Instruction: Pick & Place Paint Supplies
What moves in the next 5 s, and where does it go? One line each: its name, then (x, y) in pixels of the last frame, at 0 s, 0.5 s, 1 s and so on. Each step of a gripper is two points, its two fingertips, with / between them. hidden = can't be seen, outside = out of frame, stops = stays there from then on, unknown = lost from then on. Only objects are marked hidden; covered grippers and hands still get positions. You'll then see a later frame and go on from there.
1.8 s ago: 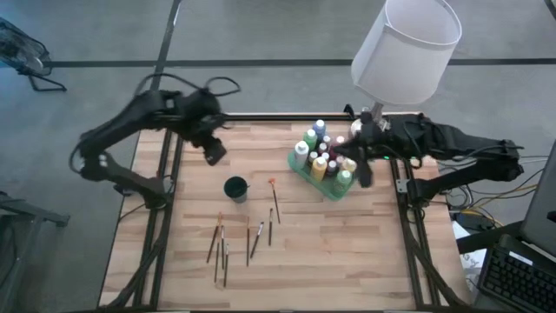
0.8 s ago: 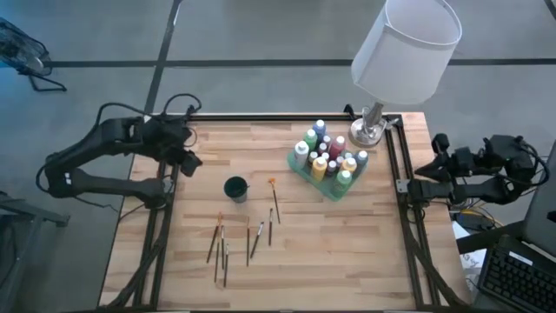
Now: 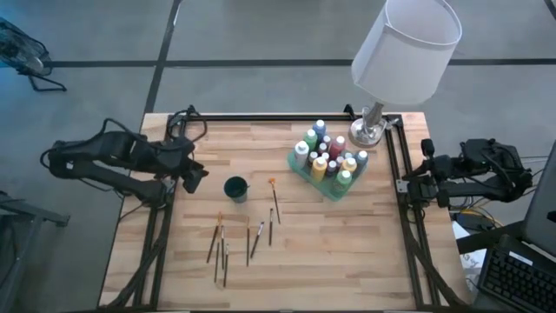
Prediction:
flat paintbrush with orange bristles: (214, 238) (214, 238) (214, 238) (214, 238) (214, 238) (214, 238) (214, 238) (212, 238) (206, 237) (197, 232) (204, 198)
robot's left gripper: (205, 167)/(209, 173) (203, 185)/(208, 191) (203, 201)/(209, 206) (208, 203)/(216, 207) (217, 206)/(225, 212) (214, 211)/(223, 218) (217, 214)/(226, 220) (218, 218)/(223, 222) (219, 219)/(220, 220) (214, 216)/(214, 217) (221, 181)/(222, 181)

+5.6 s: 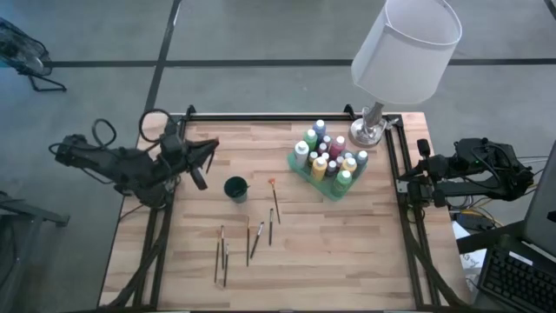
flat paintbrush with orange bristles: (212, 156) (226, 159) (229, 167) (232, 171) (233, 176) (234, 182) stops
robot's left gripper: (217, 140)/(218, 141) (225, 145)/(225, 146) (225, 157)/(225, 158) (231, 159)/(232, 160) (231, 165)/(231, 166) (236, 172)/(236, 172) (241, 177)/(241, 177) (244, 177)/(244, 178) (244, 169)/(246, 176) (213, 140)/(214, 147) (211, 134)/(213, 143)

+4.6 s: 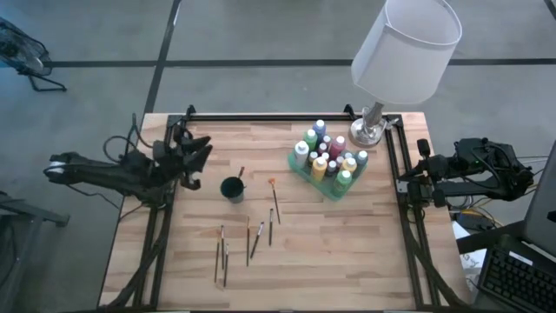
robot's left gripper: (210, 137)/(211, 145) (210, 133)/(211, 141) (206, 130)/(207, 138) (213, 142)/(214, 151) (215, 161)/(215, 170) (210, 186)/(209, 194) (210, 208)/(208, 217) (210, 225)/(210, 233) (213, 226)/(215, 232) (217, 232)/(219, 237) (210, 238)/(211, 242)

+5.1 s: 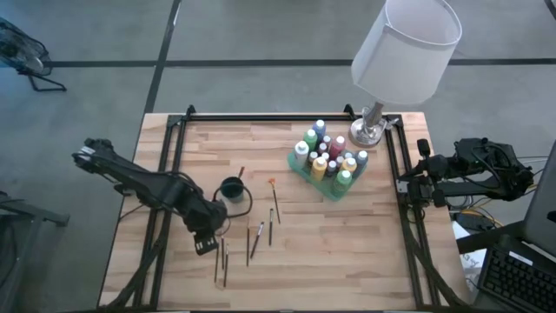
robot's left gripper: (210, 237)/(211, 241) (208, 235)/(210, 239) (208, 235)/(210, 239) (208, 234)/(211, 238) (208, 235)/(210, 239) (214, 226)/(217, 230) (214, 222)/(221, 227) (218, 227)/(225, 230) stops

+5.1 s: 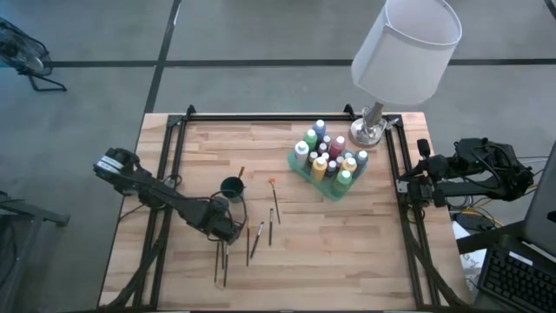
small dark-tipped paintbrush: (222, 247) (217, 248) (227, 223) (236, 197) (234, 187) (232, 177) (233, 180) (233, 183) stops
robot's left gripper: (222, 227)/(225, 228) (223, 228)/(224, 228) (235, 221)/(235, 221) (238, 175)/(238, 175) (230, 156)/(230, 156) (230, 159)/(230, 159) (231, 162)/(231, 162) (234, 169)/(234, 169) (236, 174)/(236, 174) (236, 174)/(239, 177) (242, 168)/(246, 175)

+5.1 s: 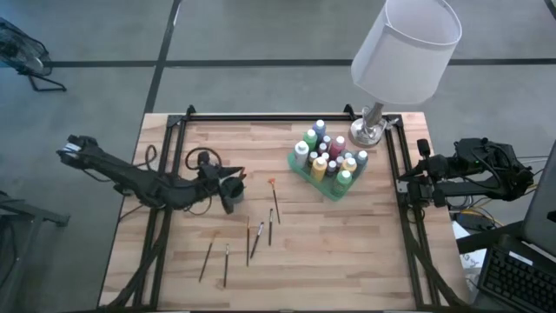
robot's left gripper: (243, 168)/(246, 174) (230, 194)/(233, 199) (213, 226)/(218, 230) (209, 231)/(214, 234) (210, 238)/(215, 240) (212, 232)/(217, 233) (213, 232)/(218, 234) (214, 235)/(219, 236) (217, 236)/(218, 236) (219, 235)/(219, 235) (234, 224)/(234, 224)

